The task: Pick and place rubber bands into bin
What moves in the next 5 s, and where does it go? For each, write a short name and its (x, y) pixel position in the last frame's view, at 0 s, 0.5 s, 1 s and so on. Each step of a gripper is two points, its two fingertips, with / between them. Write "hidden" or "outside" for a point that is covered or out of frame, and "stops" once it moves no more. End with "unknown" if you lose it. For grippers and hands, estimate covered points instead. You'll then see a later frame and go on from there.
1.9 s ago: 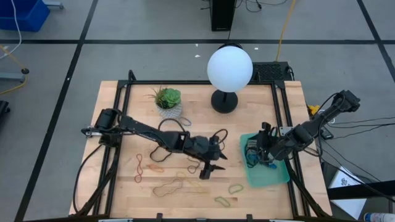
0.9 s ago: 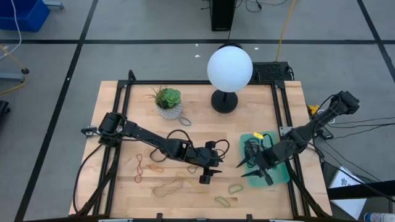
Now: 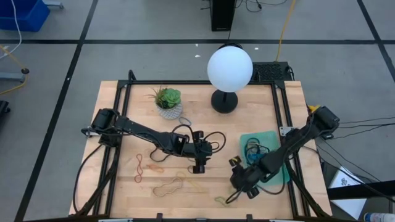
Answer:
robot's left gripper: (210, 149)/(210, 158) (210, 148)/(211, 158) (210, 149)/(211, 158) (209, 149)/(210, 158) (207, 149)/(208, 158) (207, 150)/(208, 159) (207, 150)/(207, 159) (207, 147)/(208, 156) (200, 135)/(201, 143) (191, 120)/(192, 128) (186, 119)/(186, 127)
robot's right gripper: (235, 184)/(231, 178) (236, 187)/(233, 180) (234, 188)/(232, 183) (233, 186)/(232, 186) (237, 170)/(237, 170) (253, 152)/(253, 152) (257, 151)/(257, 151) (257, 151)/(257, 149) (256, 151)/(257, 144) stops

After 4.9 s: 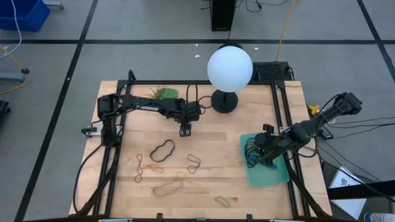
robot's left gripper: (187, 119)/(188, 126) (186, 120)/(187, 127) (188, 120)/(186, 128) (188, 121)/(186, 129) (189, 122)/(187, 129) (188, 124)/(187, 128) (189, 126)/(189, 126) (195, 131)/(195, 131) (217, 138)/(217, 138) (220, 147)/(220, 147) (217, 153)/(217, 153)
robot's right gripper: (253, 150)/(254, 144) (251, 149)/(252, 143) (251, 149)/(252, 143) (251, 149)/(252, 143) (251, 149)/(251, 143) (250, 150)/(251, 143) (249, 150)/(250, 144) (243, 154)/(243, 147) (237, 152)/(236, 145) (224, 158)/(223, 152) (221, 156)/(220, 150)

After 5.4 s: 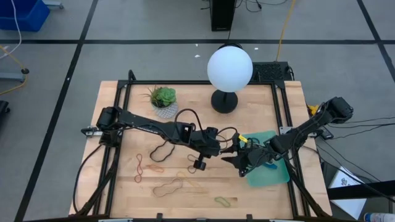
blue-grey rubber band: (220, 150) (220, 150) (221, 149) (225, 148) (240, 144) hidden hidden hidden hidden hidden hidden
robot's left gripper: (218, 154)/(218, 154) (219, 154)/(218, 155) (219, 151)/(218, 154) (208, 143)/(207, 151) (202, 140)/(201, 149) (202, 138)/(202, 147) (202, 139)/(202, 148) (198, 141)/(197, 150) (196, 153)/(194, 162) (197, 156)/(195, 165) (198, 158)/(196, 165)
robot's right gripper: (221, 158)/(220, 152) (221, 157)/(220, 156) (220, 154)/(220, 154) (223, 152)/(223, 152) (242, 148)/(242, 148) (251, 151)/(251, 151) (251, 153)/(251, 152) (251, 154)/(251, 150) stops

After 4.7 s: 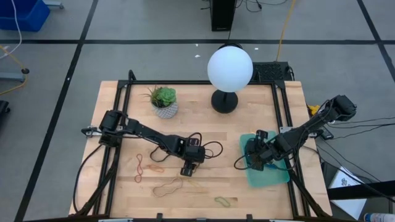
brown rubber band: (194, 163) (194, 163) (195, 163) (199, 161) (210, 157) (215, 156) stops
robot's left gripper: (197, 157)/(196, 166) (198, 160)/(198, 163) (200, 161)/(200, 161) (202, 160)/(202, 160) (210, 152)/(210, 152) (215, 149)/(215, 149) stops
robot's right gripper: (249, 153)/(250, 148) (249, 153)/(250, 148) (249, 153)/(250, 149) (249, 153)/(249, 149) (239, 158)/(239, 153) (225, 159)/(224, 154) (217, 161)/(216, 156) (216, 160)/(216, 159) (218, 161)/(218, 158) (218, 159)/(218, 152) (215, 154)/(215, 148)

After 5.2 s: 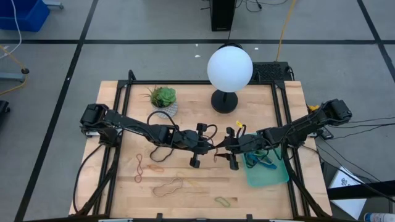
brown rubber band: (215, 154) (215, 150) (214, 150) (213, 149) (214, 147) (216, 150) (229, 152) (248, 152) hidden hidden hidden
robot's left gripper: (215, 147)/(215, 147) (215, 147)/(215, 147) (215, 146)/(215, 147) (215, 141)/(215, 143) (215, 139)/(215, 142) (214, 135)/(213, 147) (204, 138)/(205, 149) (203, 138)/(204, 149) (201, 138)/(203, 149) (198, 138)/(200, 149) (196, 139)/(197, 150)
robot's right gripper: (214, 154)/(214, 148) (213, 154)/(213, 148) (212, 151)/(212, 151) (212, 150)/(212, 150) (212, 150)/(212, 150) (213, 151)/(213, 151) (225, 152)/(225, 152) (244, 142)/(244, 142) (254, 145)/(254, 145) (254, 150)/(254, 150) (254, 153)/(255, 150)

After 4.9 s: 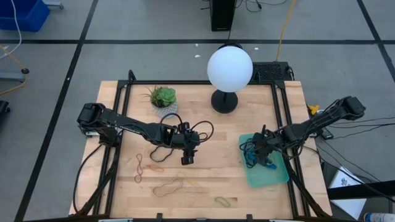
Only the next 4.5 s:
black rubber band: (162, 150) (162, 150) (162, 150) (162, 150) (162, 150) (162, 150) (163, 151) (164, 152) (189, 151) (220, 149)
robot's left gripper: (196, 139)/(197, 150) (195, 140)/(196, 151) (184, 139)/(186, 150) (170, 142)/(176, 150) (168, 148)/(174, 156) (168, 152)/(174, 159) (171, 153)/(172, 154) (172, 155)/(172, 155) (199, 156)/(199, 157) (226, 148)/(226, 149)
robot's right gripper: (254, 152)/(255, 151) (253, 153)/(254, 147) (255, 148)/(256, 141) (252, 148)/(253, 142) (252, 148)/(253, 142) (252, 149)/(253, 142) (251, 149)/(252, 142) (252, 148)/(253, 142) (246, 148)/(246, 141) (238, 148)/(237, 141)

